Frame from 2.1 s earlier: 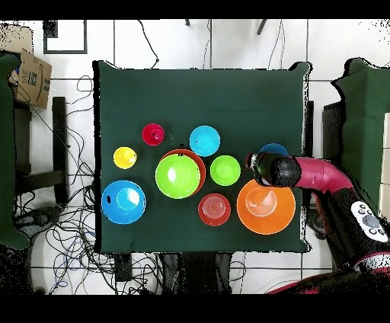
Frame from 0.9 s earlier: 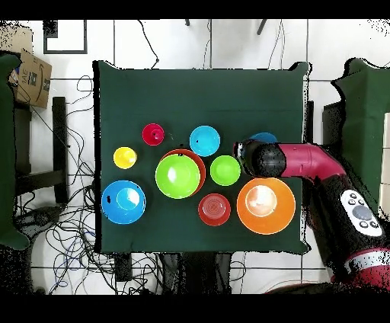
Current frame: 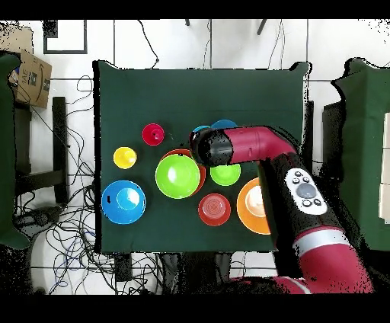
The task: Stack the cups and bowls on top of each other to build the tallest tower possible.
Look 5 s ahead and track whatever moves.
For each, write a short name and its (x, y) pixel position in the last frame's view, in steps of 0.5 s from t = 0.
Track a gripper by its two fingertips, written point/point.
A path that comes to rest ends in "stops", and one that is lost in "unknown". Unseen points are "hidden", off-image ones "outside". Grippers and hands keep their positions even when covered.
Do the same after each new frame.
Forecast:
small blue bowl: (224, 137) (210, 144) (214, 148) (213, 151) (210, 155) (211, 156) (215, 152) (213, 151) (205, 152) (202, 154) (203, 155)
green cup: (225, 170) (225, 170) (225, 169) hidden hidden hidden (215, 170) (212, 176) (211, 181) stops
large red bowl: (182, 173) (182, 173) (182, 173) (180, 174) (177, 176) stops
gripper: (206, 136)/(206, 136) (195, 144)/(195, 144) (198, 149)/(198, 149) (201, 152)/(201, 152) (196, 155)/(196, 155) (196, 151)/(196, 151) (201, 146)/(201, 146) (200, 146)/(200, 146) (192, 145)/(192, 145) (189, 152)/(189, 152) (190, 152)/(190, 152)

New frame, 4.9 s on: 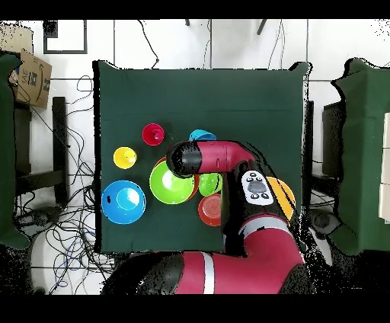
small blue bowl: (203, 155) (201, 152) (196, 144) (200, 132) (203, 130) (204, 130) (206, 130) stops
gripper: (190, 152)/(190, 152) (187, 146)/(187, 146) (181, 136)/(181, 136) (186, 125)/(186, 125) (188, 122)/(188, 122) (188, 122)/(190, 123) (187, 125)/(198, 127) (191, 128)/(202, 130) (191, 131)/(202, 134) (191, 129)/(203, 132) (192, 125)/(204, 128)

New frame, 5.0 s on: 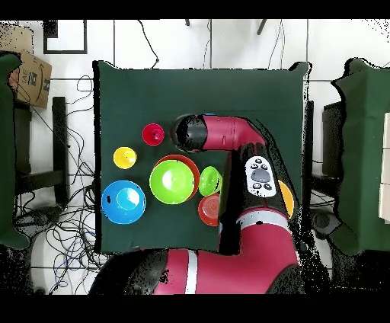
gripper: (192, 126)/(204, 129) (192, 123)/(204, 126) (188, 129)/(199, 131) (182, 145)/(194, 147) (181, 154)/(192, 157) (186, 156)/(197, 160) (189, 156)/(200, 160) (194, 164)/(205, 169) (207, 174)/(218, 180) (213, 180)/(224, 186) (211, 182)/(222, 187)

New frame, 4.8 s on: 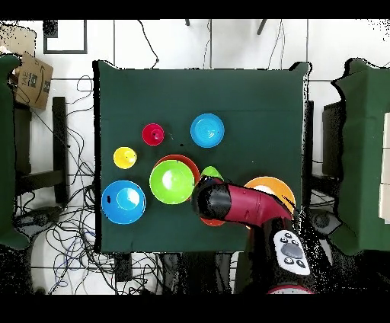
green cup: (211, 181) (211, 181) (211, 181) (210, 182) (209, 188) (210, 192) (212, 193) (212, 193) (213, 190) (213, 186) (211, 182)
small red bowl: (215, 210) (215, 210) (215, 210) hidden hidden (229, 215) (232, 213) (235, 211) (235, 208) (236, 203) (235, 199)
large orange bowl: (266, 205) (266, 205) (266, 205) (266, 205) (266, 205) (268, 204) (272, 200) (274, 197) (276, 196) (278, 194) (279, 193)
gripper: (212, 181)/(222, 186) (209, 184)/(220, 189) (209, 186)/(219, 190) (208, 192)/(219, 196) (209, 197)/(220, 201) (212, 198)/(223, 201) (218, 199)/(221, 201) (218, 200)/(221, 201) (220, 198)/(221, 198) (221, 194)/(222, 194) (220, 190)/(221, 190)

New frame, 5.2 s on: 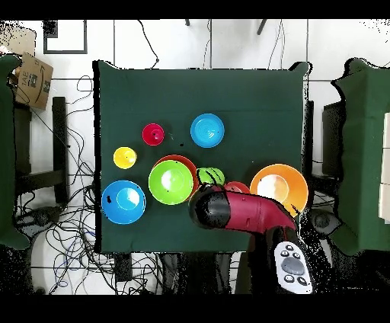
green cup: (210, 180) (202, 171) (200, 166) (201, 163) (202, 156) (204, 150) (206, 145) (207, 138) (210, 126) (209, 129) (204, 133)
small red bowl: (235, 198) (228, 185) (225, 181) hidden hidden hidden (230, 166) hidden hidden hidden (229, 152)
gripper: (219, 190)/(219, 190) (210, 181)/(210, 181) (209, 173)/(210, 173) (210, 174)/(211, 174) (213, 165)/(213, 165) (214, 159)/(215, 159) (217, 155)/(217, 155) (218, 146)/(219, 146) (221, 136)/(221, 136) (219, 138)/(219, 138) (214, 142)/(215, 142)

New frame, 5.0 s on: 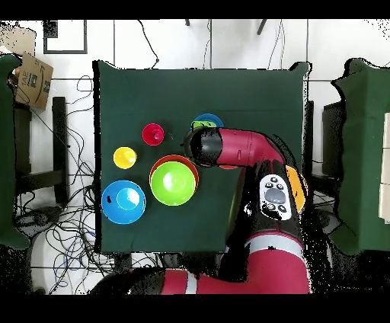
gripper: (214, 142)/(215, 142) (214, 142)/(214, 142) (214, 142)/(214, 142) (215, 141)/(215, 141) (215, 140)/(215, 140) (209, 138)/(220, 142) (209, 138)/(220, 142) (210, 136)/(221, 140) (214, 129)/(225, 133) stops

